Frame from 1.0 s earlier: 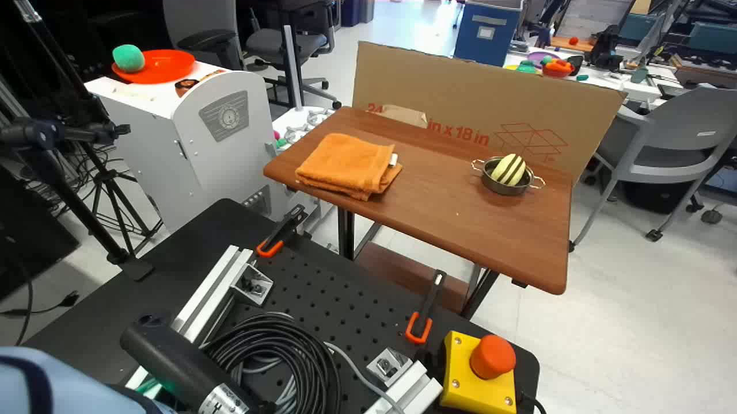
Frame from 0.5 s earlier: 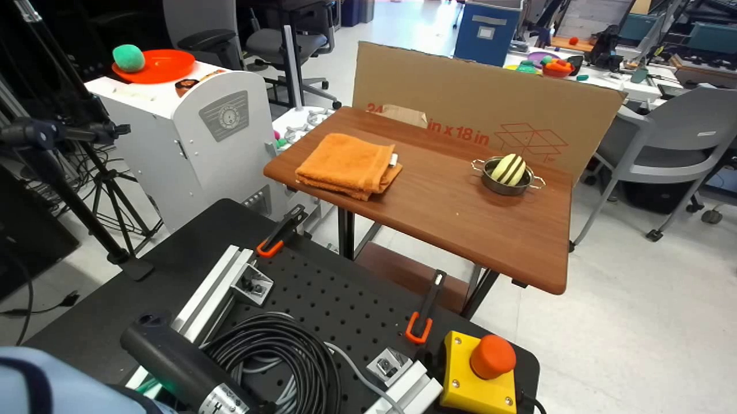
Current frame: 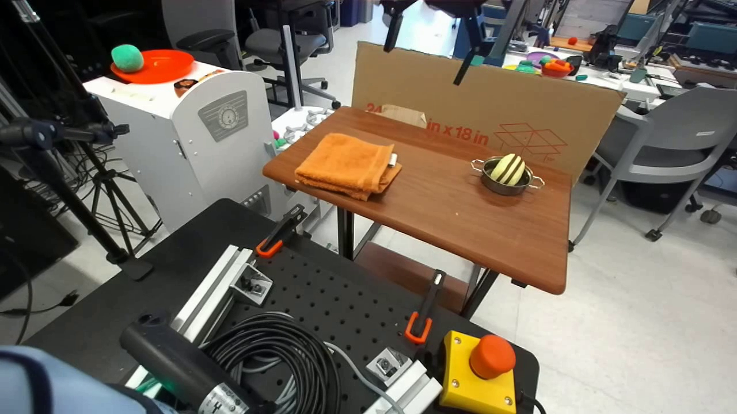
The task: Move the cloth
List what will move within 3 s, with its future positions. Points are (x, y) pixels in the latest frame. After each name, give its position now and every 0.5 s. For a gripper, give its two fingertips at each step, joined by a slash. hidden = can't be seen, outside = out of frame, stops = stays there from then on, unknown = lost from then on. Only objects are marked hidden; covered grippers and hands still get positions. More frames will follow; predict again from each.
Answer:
orange cloth: (349, 166) (349, 166) (349, 166) (348, 168) (391, 181) (461, 202) (444, 202)
small metal pot: (507, 177) (507, 177) (507, 177) (507, 177) (509, 177) (522, 177) (523, 177)
yellow striped ball: (508, 170) (508, 170) (508, 170) (508, 170) (510, 170) (525, 170) (524, 169)
gripper: (455, 82)/(392, 53) (383, 127)/(334, 108) (368, 168)/(325, 153) (374, 186)/(334, 174) (419, 210)/(379, 200) (504, 226)/(455, 216) (469, 209)/(421, 202)

